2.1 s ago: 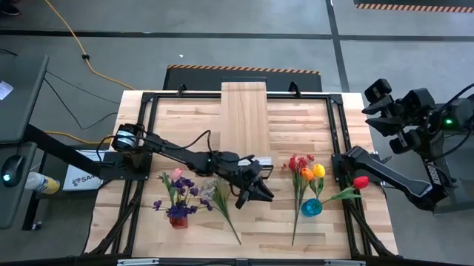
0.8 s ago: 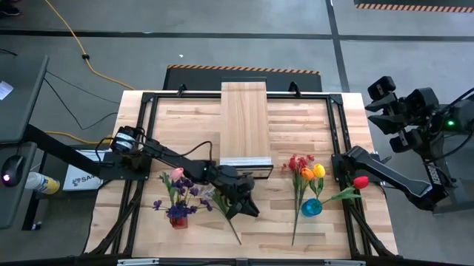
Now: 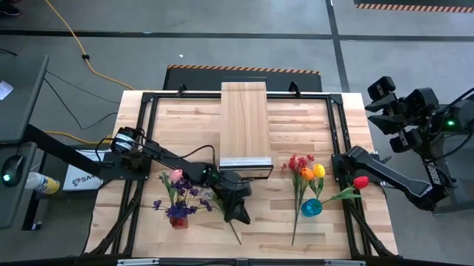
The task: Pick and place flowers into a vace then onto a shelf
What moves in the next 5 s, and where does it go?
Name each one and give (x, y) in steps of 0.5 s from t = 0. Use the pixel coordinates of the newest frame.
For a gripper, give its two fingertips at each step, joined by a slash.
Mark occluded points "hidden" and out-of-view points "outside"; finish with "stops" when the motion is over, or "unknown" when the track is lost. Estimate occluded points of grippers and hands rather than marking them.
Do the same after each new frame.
robot's left gripper: (249, 221)/(249, 224) (246, 226)/(246, 230) (242, 229)/(243, 232) (234, 228)/(236, 230) (231, 227)/(235, 228) (233, 224)/(237, 225) (227, 226)/(232, 227) (223, 219)/(229, 220) stops
robot's right gripper: (368, 117)/(365, 108) (368, 117)/(365, 108) (368, 119)/(364, 110) (368, 119)/(364, 110) (368, 120)/(364, 112) (367, 124)/(364, 115) (367, 124)/(364, 115) (367, 128)/(364, 119) stops

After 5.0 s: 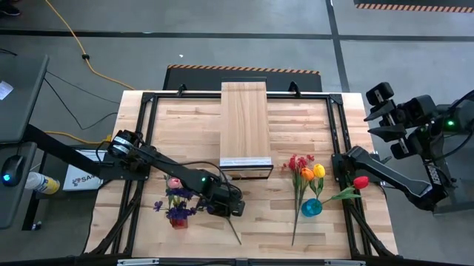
white flower bunch: (218, 199) (218, 199) (218, 199) (218, 199) (218, 199) (218, 199) (218, 199) (225, 198) (234, 199) (244, 202) (251, 204)
robot's left gripper: (224, 216)/(229, 217) (223, 217)/(229, 218) (220, 215)/(231, 217) (217, 214)/(232, 217) (218, 216)/(231, 217) (218, 216)/(229, 217) (218, 215)/(224, 216) (223, 214)/(225, 214) (232, 216)/(233, 217) (240, 219)/(241, 220) (241, 222)/(242, 223)

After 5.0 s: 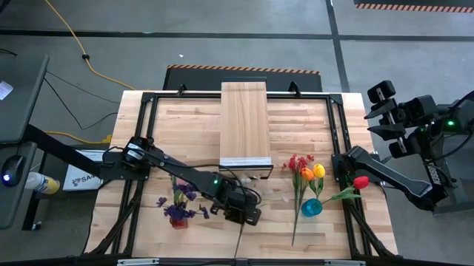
white flower bunch: (251, 205) (261, 210) (267, 215) (273, 211) (273, 199) (260, 180) (247, 161) (214, 146) (176, 156) (131, 178) (117, 199)
robot's left gripper: (241, 223)/(242, 223) (246, 232)/(248, 233) (247, 244)/(248, 244) (262, 243)/(263, 244) (266, 231)/(267, 232) (267, 213)/(268, 214) (254, 195)/(255, 197) (219, 175)/(220, 177) (188, 172)/(188, 174) (161, 188)/(161, 191) (151, 214)/(151, 216)
robot's right gripper: (367, 128)/(364, 119) (367, 128)/(364, 119) (367, 123)/(364, 114) (368, 118)/(365, 109) (368, 118)/(365, 109) (368, 118)/(365, 109) (367, 118)/(364, 109) (366, 118)/(363, 109) (366, 117)/(363, 109) (364, 113)/(362, 104) (364, 112)/(361, 104)

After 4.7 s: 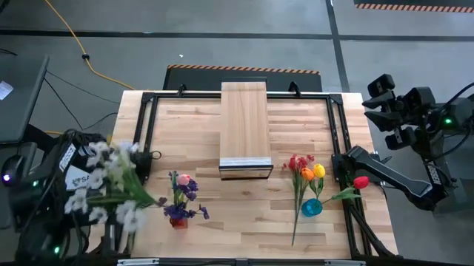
white flower bunch: (113, 186) (121, 207) (134, 209) (148, 211) (152, 207) (156, 203) (157, 203) (158, 202) (160, 206) (162, 211) (164, 211)
robot's left gripper: (154, 200)/(154, 202) (151, 219)/(151, 222) (158, 224)/(158, 227) (164, 220)/(165, 222) (166, 214)/(167, 216) (168, 210)/(168, 211) (171, 210)/(171, 212) (172, 212)/(173, 213) (169, 211)/(172, 218) (166, 218)/(169, 225) (160, 231)/(163, 238)

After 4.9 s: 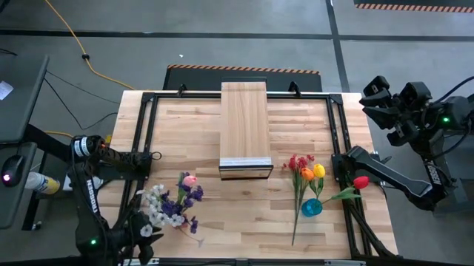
robot's left gripper: (161, 228)/(164, 234) (156, 253)/(157, 260) outside outside outside (195, 237)/(186, 251) (256, 165)/(253, 175) (284, 143)/(286, 150) (292, 162)/(294, 169) (287, 192)/(288, 199) (287, 196)/(286, 203)
robot's right gripper: (362, 108)/(359, 101) (362, 111)/(358, 104) (362, 113)/(358, 105) (362, 112)/(358, 105) (362, 113)/(358, 105) (350, 110)/(347, 103) (339, 102)/(336, 95) stops

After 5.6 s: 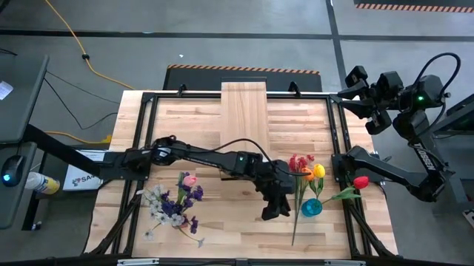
robot's left gripper: (289, 210)/(288, 217) (287, 215)/(286, 220) (286, 214)/(286, 220) (286, 219)/(285, 225) (285, 224)/(284, 230) (285, 223)/(284, 229) (284, 219)/(284, 225) (283, 220)/(284, 226) (284, 218)/(286, 223) (285, 217)/(288, 222) (279, 223)/(282, 228)
robot's right gripper: (339, 103)/(336, 95) (339, 102)/(336, 95) (339, 102)/(336, 95) (339, 102)/(336, 95) (339, 102)/(336, 95) (338, 102)/(335, 95) (338, 103)/(335, 95) (338, 103)/(335, 95) (336, 102)/(333, 95) (333, 104)/(329, 97) (314, 118)/(313, 113)

